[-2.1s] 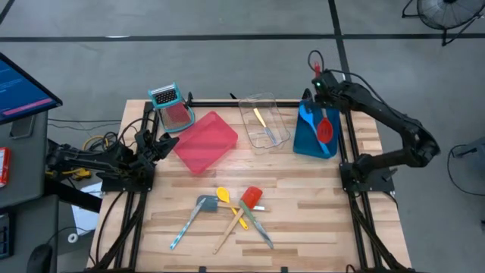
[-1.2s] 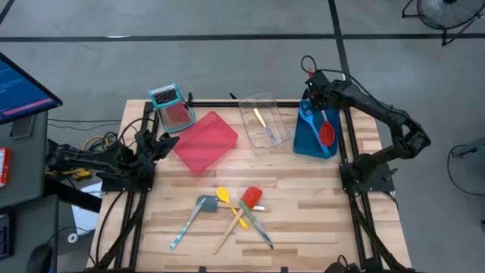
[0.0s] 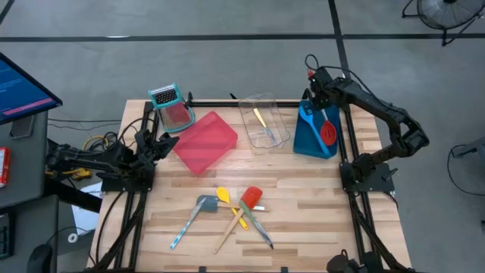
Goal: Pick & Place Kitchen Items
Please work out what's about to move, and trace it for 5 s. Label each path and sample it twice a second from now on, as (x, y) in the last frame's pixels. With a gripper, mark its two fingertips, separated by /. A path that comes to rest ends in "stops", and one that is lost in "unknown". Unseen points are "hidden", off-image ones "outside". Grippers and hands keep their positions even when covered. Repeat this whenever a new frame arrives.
red slotted spoon: (321, 111) (317, 115) (314, 118) stops
robot's left gripper: (178, 139)/(178, 139) (178, 138)/(178, 138) (178, 138)/(178, 138) (178, 138)/(178, 138) (178, 138)/(178, 138) (178, 138)/(178, 138) (178, 138)/(178, 138) (179, 138)/(177, 140) (180, 140)/(177, 143) (180, 145)/(176, 147) (182, 146)/(178, 149)
robot's right gripper: (318, 103)/(320, 102) (310, 111)/(313, 110) (309, 113)/(312, 112) (309, 114)/(311, 112) (307, 113)/(313, 109) (306, 100)/(314, 96) (299, 135)/(305, 131) (282, 183)/(289, 176) (281, 206)/(287, 198) (272, 219)/(278, 209) (272, 223)/(279, 212)

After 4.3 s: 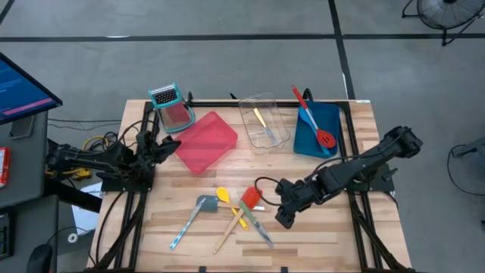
green-handled knife: (256, 224) (256, 224) (256, 224) (256, 224) (256, 224) (256, 224) (256, 224) (257, 223) (257, 223) (256, 224) (257, 212)
robot's right gripper: (277, 216)/(283, 207) (273, 220)/(279, 209) (263, 228)/(271, 214) (252, 221)/(262, 208) (251, 227)/(261, 215) (249, 228)/(259, 215) (251, 229)/(261, 218) (254, 225)/(260, 220) (256, 224)/(259, 222) (255, 226)/(258, 224) (252, 221)/(255, 219)

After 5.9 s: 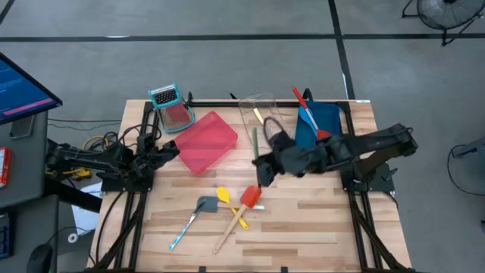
green-handled knife: (257, 158) (271, 124) (275, 96) (261, 94) (253, 100) (254, 112) (254, 115) (254, 118) (254, 119) (256, 122) (258, 127)
robot's left gripper: (179, 152)/(173, 155) (178, 149)/(173, 152) (179, 140)/(174, 142) stops
robot's right gripper: (253, 159)/(255, 157) (266, 126)/(268, 123) (270, 101)/(271, 98) (253, 90)/(253, 88) (252, 100)/(254, 99) (252, 115)/(254, 113) (253, 117)/(255, 115) (255, 120)/(257, 118) (255, 119)/(257, 117) (257, 122)/(259, 120) (257, 124)/(261, 121)

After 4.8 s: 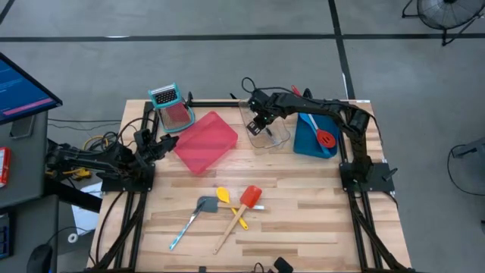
knife with blue patterned handle: (187, 224) (187, 224) (187, 224) (187, 224) (187, 224) (187, 224) (187, 224) (187, 224) (187, 224) (185, 223) (177, 204)
robot's left gripper: (178, 138)/(174, 140) (178, 137)/(174, 140) (184, 143)/(179, 146) (202, 173)/(201, 176) (180, 198)/(184, 202) (175, 211)/(179, 216) (181, 216)/(188, 223) (183, 222)/(191, 229) (182, 225)/(189, 230) (182, 224)/(184, 225) (194, 215)/(195, 215)
robot's right gripper: (258, 123)/(261, 121) (254, 122)/(260, 116) (253, 113)/(260, 103) (272, 129)/(279, 118) (273, 148)/(278, 135) (269, 153)/(275, 140) (269, 158)/(275, 146) (271, 169)/(276, 156) (272, 178)/(276, 164) (271, 181)/(275, 166) (267, 181)/(270, 166)

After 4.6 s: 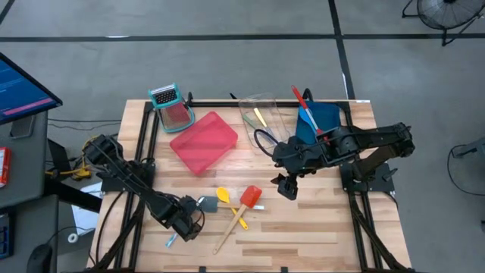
knife with blue patterned handle: (185, 222) (175, 200) (165, 177) (164, 150) (167, 120) (169, 117) (179, 126) (195, 120) (204, 118) (207, 119) (211, 120)
robot's left gripper: (184, 224)/(184, 225) (195, 208)/(195, 208) (180, 178)/(180, 178) (142, 173)/(141, 173) (170, 120)/(170, 120) (175, 113)/(175, 113) (176, 129)/(176, 129) (203, 127)/(203, 127) (207, 121)/(207, 122) (210, 122)/(209, 122) (212, 123)/(212, 123)
robot's right gripper: (271, 181)/(275, 166) (266, 181)/(269, 166) (264, 180)/(267, 165) (259, 178)/(261, 162) (253, 175)/(255, 159) (231, 150)/(235, 137) (217, 148)/(212, 139) (215, 148)/(209, 139) (214, 142)/(209, 133) (214, 143)/(209, 135) (214, 142)/(213, 141)

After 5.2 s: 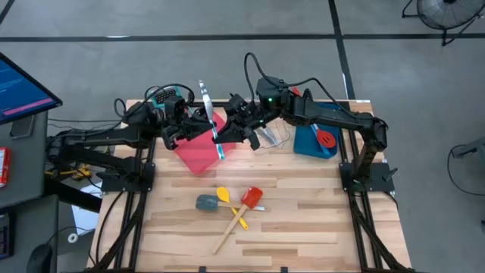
knife with blue patterned handle: (211, 120) (218, 111) (249, 102) (254, 113) (258, 121) (259, 123) stops
robot's left gripper: (212, 124)/(212, 124) (208, 122)/(203, 125) (198, 113)/(195, 115) stops
robot's right gripper: (214, 142)/(213, 141) (219, 132)/(219, 132) (250, 109)/(250, 109) (261, 129)/(262, 128) (260, 124)/(261, 123) (260, 128)/(261, 128) (262, 132)/(262, 131) stops

